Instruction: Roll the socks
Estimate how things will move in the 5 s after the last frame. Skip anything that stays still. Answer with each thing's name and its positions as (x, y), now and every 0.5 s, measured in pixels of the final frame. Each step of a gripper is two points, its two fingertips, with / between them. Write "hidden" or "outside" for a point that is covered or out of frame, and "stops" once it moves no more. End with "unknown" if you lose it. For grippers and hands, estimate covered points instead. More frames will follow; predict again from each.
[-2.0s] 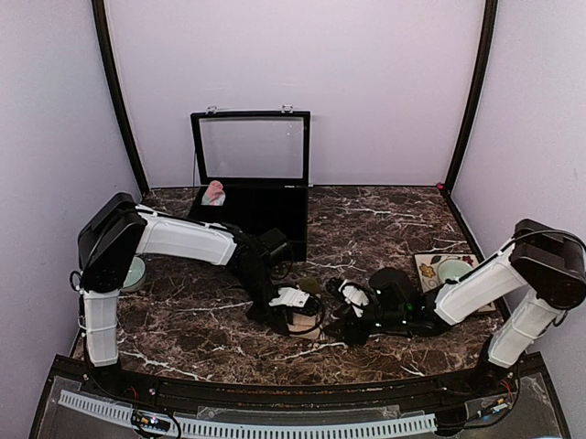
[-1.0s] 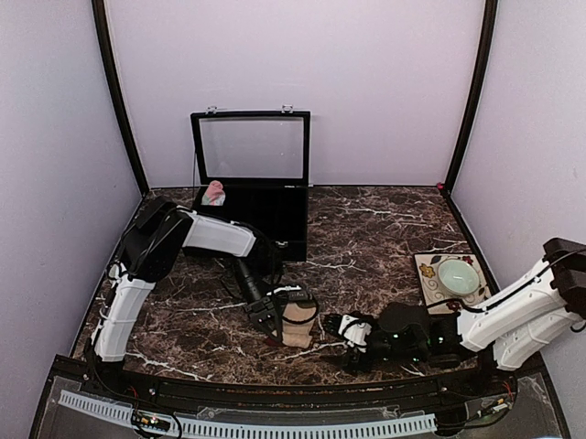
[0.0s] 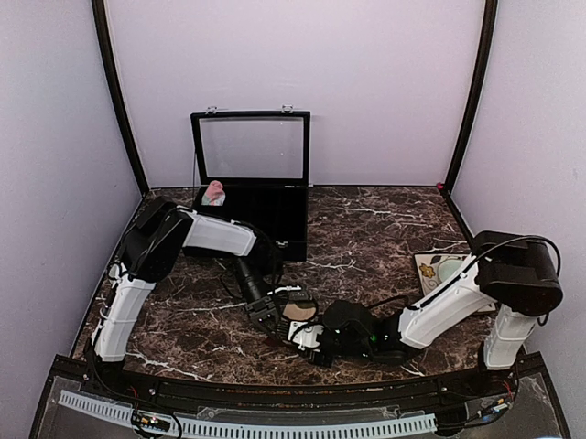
beige, olive and maroon socks: (296, 321) (293, 318) (292, 320) (295, 318) (299, 315) (301, 313) (305, 311) (308, 313) (309, 318) stops
robot's left gripper: (279, 341)/(278, 342) (267, 323)/(260, 341) (235, 260)/(243, 293) (265, 279)/(259, 318) (285, 318)/(273, 344) (291, 320)/(285, 334) (293, 320)/(292, 322) (292, 327)/(291, 329) (299, 334)/(298, 336) stops
robot's right gripper: (288, 345)/(291, 334) (292, 339)/(293, 335) (294, 337)/(295, 334) (294, 333)/(295, 331) (300, 329)/(301, 328) (301, 329)/(301, 328) (306, 328)/(316, 315) (339, 306)/(361, 286) (358, 287)/(387, 269) (341, 326)/(356, 301) (310, 347)/(315, 323)

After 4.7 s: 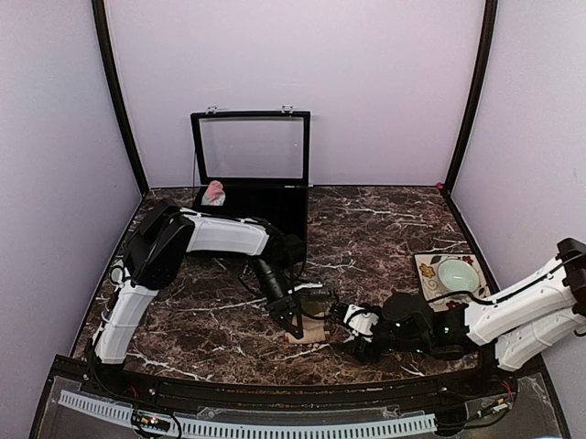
beige, olive and maroon socks: (309, 322) (309, 322) (307, 321) (299, 319) (286, 317) (283, 317) (284, 318) (285, 318) (285, 318) (290, 317) (300, 316)
robot's left gripper: (299, 337)/(299, 338) (299, 338)/(299, 339) (298, 338)/(298, 339) (281, 333)/(279, 338) (267, 301)/(266, 311) (248, 302)/(247, 315) (270, 319)/(264, 335) (278, 315)/(272, 330) (279, 315)/(274, 329) (286, 319)/(284, 323) (290, 319)/(288, 323)
robot's right gripper: (332, 344)/(342, 317) (305, 348)/(308, 325) (309, 341)/(309, 330) (301, 337)/(301, 333) (291, 329)/(291, 327) (287, 329)/(287, 327) (289, 329)/(290, 329) (289, 329)/(290, 329) (290, 327)/(291, 327) (295, 325)/(299, 326) (322, 330)/(331, 325)

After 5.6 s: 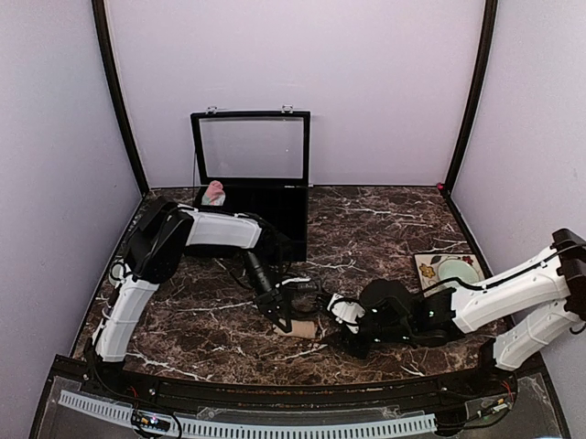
beige, olive and maroon socks: (297, 327) (282, 344) hidden hidden (279, 343) (278, 336) (278, 333) (280, 332) (281, 332) stops
robot's left gripper: (286, 333)/(286, 335) (273, 348)/(274, 347) (273, 347)/(273, 347) (272, 348)/(273, 348) (272, 346)/(274, 346) (262, 320)/(262, 329) (266, 306)/(263, 321) (274, 316)/(271, 333) (273, 312)/(268, 330) (277, 315)/(272, 336) (280, 317)/(274, 337)
robot's right gripper: (323, 340)/(330, 324) (291, 348)/(295, 330) (294, 352)/(298, 333) (282, 356)/(285, 337) (285, 352)/(286, 342) (284, 344)/(285, 339) (283, 339)/(285, 336) (287, 336)/(288, 335) stops

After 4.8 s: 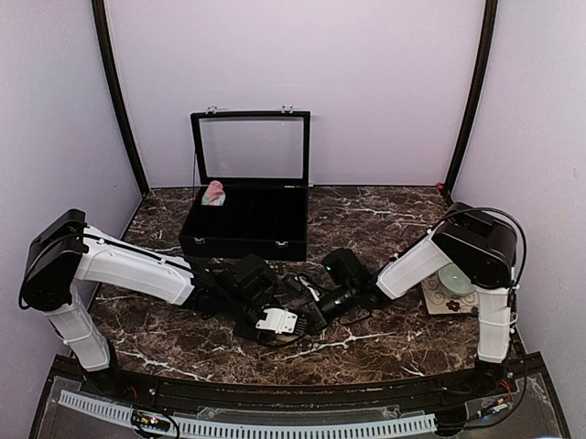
beige, olive and maroon socks: (284, 330) (287, 330) (272, 285) (265, 241) (259, 230) (252, 233) (247, 229) (245, 224) (234, 215) (217, 203) (211, 196)
robot's left gripper: (279, 315)/(273, 336) (281, 325)/(280, 328) (271, 294)/(271, 298) (266, 225)/(265, 228) (261, 234)/(260, 236) (251, 238)/(249, 241) (253, 226)/(242, 244) (247, 219)/(244, 245) (247, 235)/(247, 240) (224, 220)/(226, 224) (190, 213)/(191, 218)
robot's right gripper: (288, 334)/(290, 333) (292, 333)/(293, 333) (297, 310)/(317, 301) (314, 232)/(337, 217) (267, 227)/(285, 205) (248, 232)/(251, 218) (252, 223)/(253, 221) (245, 223)/(247, 221) (237, 220)/(239, 219) (258, 224)/(267, 219) (308, 229)/(316, 226)

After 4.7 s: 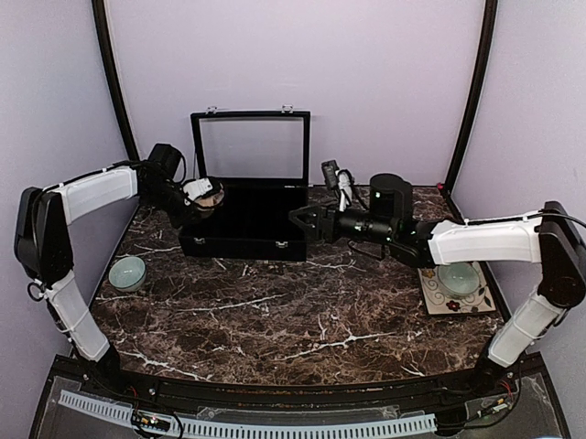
beige, olive and maroon socks: (210, 198) (212, 194) (213, 190) (219, 185) (226, 180) (226, 179) (222, 180) (225, 192) (229, 207) (224, 211) (220, 214)
robot's left gripper: (199, 216)/(201, 220) (196, 190)/(197, 195) (206, 204)/(208, 207) (243, 214)/(242, 214) (240, 199)/(236, 200) (241, 200)/(237, 201) (239, 202)/(234, 202) (249, 208)/(226, 213) (217, 177)/(206, 192) (228, 184)/(221, 197) (233, 197)/(228, 206)
robot's right gripper: (289, 217)/(299, 213) (314, 240)/(321, 237) (317, 241)/(322, 239) (275, 234)/(281, 231) (245, 202)/(249, 196) (232, 198)/(236, 190) (225, 185)/(227, 180) (225, 188)/(225, 187) (239, 213)/(240, 212) (228, 211)/(228, 211) (225, 213)/(225, 212)

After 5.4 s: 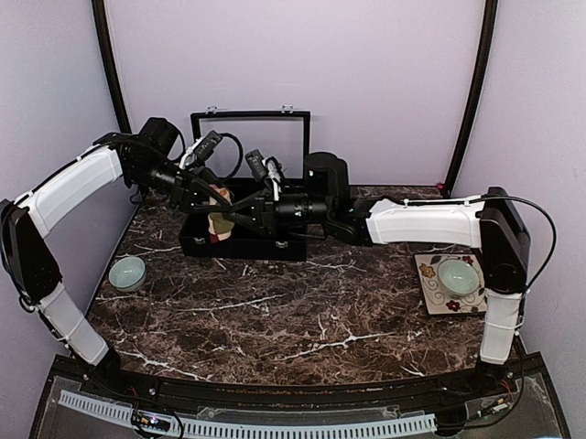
beige, olive and maroon socks: (220, 215) (221, 217) (221, 219) (222, 220) (223, 221) (222, 219) (222, 219) (222, 219) (220, 215) (213, 206) (210, 206)
robot's left gripper: (233, 198)/(228, 206) (233, 197)/(228, 205) (233, 193)/(224, 211) (215, 189)/(223, 206) (220, 193)/(218, 206) (222, 198)/(220, 207) (224, 195)/(222, 204) (225, 202)/(225, 202) (225, 200)/(225, 202) (211, 188)/(213, 190) (208, 192)/(210, 193)
robot's right gripper: (225, 215)/(225, 214) (224, 218)/(225, 218) (225, 220)/(225, 219) (226, 221)/(227, 221) (226, 222)/(227, 221) (225, 219)/(226, 218) (225, 219)/(225, 218) (225, 220)/(226, 219) (242, 216)/(253, 209) (290, 203)/(303, 196) (297, 211)/(309, 205)

